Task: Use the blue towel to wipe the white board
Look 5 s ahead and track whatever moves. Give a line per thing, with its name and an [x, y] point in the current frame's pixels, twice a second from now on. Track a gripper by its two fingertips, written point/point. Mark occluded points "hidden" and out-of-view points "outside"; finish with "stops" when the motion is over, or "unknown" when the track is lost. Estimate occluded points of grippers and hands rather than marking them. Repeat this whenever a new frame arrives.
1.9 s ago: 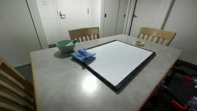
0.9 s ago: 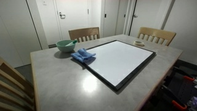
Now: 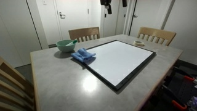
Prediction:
gripper: [123, 7]/[110, 13] [108, 17]/[96, 24] [99, 27]/[88, 34] [93, 33]/[84, 40] [92, 34]/[83, 42] [88, 46]/[79, 55] [86, 51]/[79, 59] [84, 52]/[76, 61] [85, 50]/[78, 59] [84, 51]/[79, 58] [85, 52]/[79, 62]

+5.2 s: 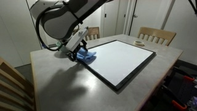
blue towel: [85, 55] [85, 55] [85, 54] [86, 54] [87, 54] [87, 53] [87, 54] [88, 53] stops
gripper: [86, 51]/[79, 61] [85, 50]/[78, 59] [84, 51]/[78, 59] [84, 52]/[79, 58] [82, 52]/[79, 56] [83, 51]/[79, 56] [86, 48]/[79, 57] [87, 48]/[79, 56] [85, 51]/[81, 56] [84, 55]/[84, 55] [81, 52]/[81, 53]

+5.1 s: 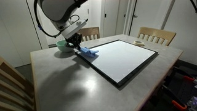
blue towel: [88, 52] [75, 48] [68, 49] [69, 54] [76, 57] [82, 58] [86, 57] [90, 55] [94, 54] [96, 53] [97, 52]
gripper: [80, 49]/[79, 50] [72, 40]/[72, 40] [64, 36]/[64, 36] [67, 48]/[67, 48] [79, 51]/[79, 51] [87, 52]/[86, 53] [91, 53]/[91, 53] [94, 51]/[93, 51] [98, 50]/[98, 50] [99, 49]/[99, 49] [100, 49]/[99, 49]

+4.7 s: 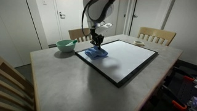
blue towel: [96, 53] [97, 52] [101, 51] [105, 50] [108, 48] [110, 48] [111, 48] [111, 48] [111, 47] [115, 45] [119, 44]
gripper: [99, 49]/[99, 49] [100, 48]/[100, 49] [104, 46]/[103, 46] [108, 46]/[107, 46] [111, 46]/[111, 47] [113, 46]/[113, 46] [113, 46]/[113, 46] [113, 46]/[113, 46] [113, 45]/[112, 45] [117, 43]/[117, 44] [121, 43]/[121, 43]

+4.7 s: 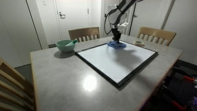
blue towel: [117, 45] [120, 44] [124, 43] [128, 42] [134, 38] [137, 36] [136, 40] [135, 42] [134, 44] [133, 46] [131, 46]
gripper: [118, 43]/[118, 43] [123, 42]/[123, 42] [125, 41]/[124, 42] [128, 39]/[128, 40] [134, 33]/[134, 33] [137, 29]/[136, 29] [133, 37]/[133, 38] [133, 41]/[132, 41] [131, 43]/[130, 43] [129, 45]/[128, 45] [126, 46]/[125, 46]

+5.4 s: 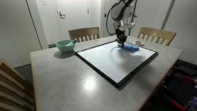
blue towel: [129, 47] [127, 48] [125, 48] [122, 49] [120, 49] [118, 50] [116, 50] [113, 52] [109, 53] [104, 55] [98, 57]
gripper: [123, 47]/[123, 47] [120, 48]/[120, 48] [118, 49]/[118, 49] [116, 49]/[116, 49] [114, 50]/[114, 50] [112, 51]/[111, 51] [109, 51]/[109, 52] [106, 53]/[105, 53] [102, 55]/[102, 55] [97, 58]/[96, 58] [89, 60]/[89, 60]

